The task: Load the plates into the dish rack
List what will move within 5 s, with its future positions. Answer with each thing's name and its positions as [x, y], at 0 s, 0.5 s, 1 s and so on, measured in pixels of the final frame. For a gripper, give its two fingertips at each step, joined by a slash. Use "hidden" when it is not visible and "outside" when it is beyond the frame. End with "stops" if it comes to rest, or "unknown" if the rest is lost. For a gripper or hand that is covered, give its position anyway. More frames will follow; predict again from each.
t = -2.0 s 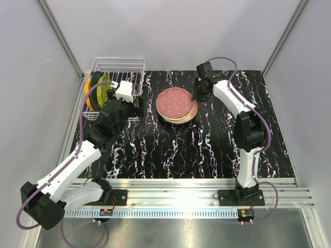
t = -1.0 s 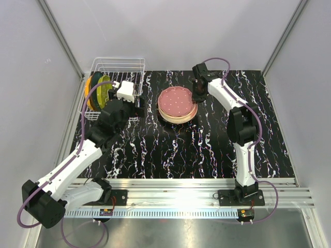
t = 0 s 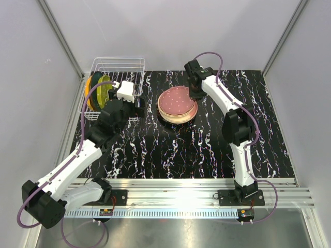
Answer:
pink polka-dot plate: [177, 100] [177, 100] [179, 101] [186, 102] [187, 102] [186, 103] [186, 103] [183, 102] [179, 101] stops
robot's left gripper: [125, 97]/[144, 101] [125, 97]/[145, 101] [131, 100]/[150, 104] [141, 107]/[158, 109] [151, 108]/[167, 108] [162, 120]/[175, 114] [169, 123]/[180, 114] [173, 120]/[183, 109] [172, 122]/[182, 111] [157, 104]/[173, 99] [138, 101]/[157, 103]
robot's right gripper: [196, 100]/[196, 100] [196, 100]/[196, 100] [196, 98]/[196, 98] [206, 101]/[206, 101] [204, 101]/[204, 101] [201, 105]/[201, 105] [200, 105]/[200, 105] [199, 105]/[199, 105] [200, 101]/[201, 102] [202, 99]/[204, 100] [196, 102]/[200, 103]

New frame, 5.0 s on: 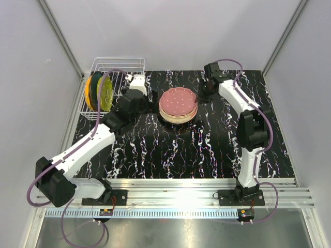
pink polka-dot plate: [178, 101] [178, 102] [178, 103] [179, 104] [181, 103] [182, 102] [185, 103] [187, 104] [187, 104] [189, 106] [186, 105]
robot's left gripper: [139, 100]/[158, 101] [135, 103]/[154, 106] [133, 102]/[153, 104] [133, 102]/[153, 104] [137, 105]/[155, 105] [156, 115]/[169, 108] [166, 122]/[175, 112] [159, 115]/[172, 109] [153, 118]/[165, 114] [151, 116]/[163, 111] [150, 115]/[162, 111]
robot's right gripper: [196, 102]/[200, 103] [200, 101]/[200, 101] [198, 100]/[198, 100] [198, 96]/[198, 96] [198, 94]/[198, 94] [199, 94]/[199, 94] [201, 95]/[201, 95] [207, 99]/[207, 99] [206, 100]/[206, 100] [210, 106]/[210, 106] [205, 106]/[205, 106]

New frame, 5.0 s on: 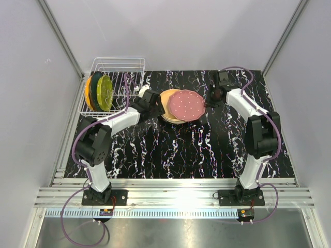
pink polka-dot plate: [187, 105] [183, 104] [183, 104] [183, 104] [183, 104] [183, 104] [185, 102] [183, 90] [165, 85] [131, 83] [111, 84]
robot's left gripper: [150, 115]/[162, 111] [153, 115]/[165, 110] [156, 117]/[166, 109] [163, 104]/[173, 97] [164, 109]/[174, 102] [169, 108]/[176, 104] [172, 104]/[174, 102] [169, 90]/[171, 89] [154, 80]/[157, 80] [105, 77]/[109, 77] [100, 74]/[104, 75]
robot's right gripper: [206, 106]/[206, 106] [201, 108]/[201, 108] [201, 107]/[201, 107] [201, 107]/[201, 107] [201, 107]/[201, 107] [201, 108]/[201, 108] [203, 109]/[203, 109] [196, 92]/[201, 96] [195, 87]/[204, 94] [201, 93]/[213, 98] [203, 104]/[217, 107]

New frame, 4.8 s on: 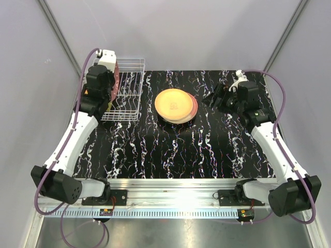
pink polka-dot plate: [112, 82] [110, 86] [113, 86] [115, 85] [115, 84] [114, 87] [112, 91] [111, 92] stops
robot's left gripper: [99, 75]/[103, 76] [102, 76]/[106, 77] [108, 80]/[112, 81] [109, 80]/[112, 81] [108, 77]/[111, 79] [108, 82]/[111, 83] [106, 87]/[109, 87] [106, 88]/[109, 88] [102, 88]/[106, 89] [98, 87]/[111, 88] [99, 82]/[117, 79]
robot's right gripper: [203, 101]/[216, 105] [203, 105]/[217, 108] [203, 107]/[217, 109] [203, 108]/[217, 110] [203, 108]/[217, 110] [203, 109]/[217, 111] [203, 109]/[217, 111] [203, 109]/[217, 111] [202, 109]/[216, 112] [202, 110]/[216, 112] [199, 108]/[208, 111]

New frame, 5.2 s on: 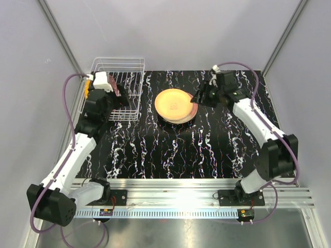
pale orange plate: [174, 104] [174, 104] [174, 104] [174, 104] [175, 104] [175, 102] [166, 99] [172, 89] [185, 90] [187, 94] [190, 96]
robot's left gripper: [109, 94]/[127, 92] [104, 94]/[123, 91] [102, 95]/[121, 90] [102, 96]/[121, 92] [103, 96]/[122, 92] [102, 96]/[121, 92] [102, 95]/[121, 90] [125, 94]/[142, 97] [150, 102]/[165, 114] [174, 101]/[186, 116] [182, 95]/[196, 105]
robot's right gripper: [192, 101]/[201, 103] [166, 102]/[174, 101] [157, 108]/[164, 106] [157, 111]/[162, 109] [161, 111]/[161, 111] [159, 106]/[159, 106] [156, 94]/[156, 94] [164, 81]/[164, 81] [181, 79]/[181, 79] [184, 81]/[184, 81] [187, 82]/[187, 82]

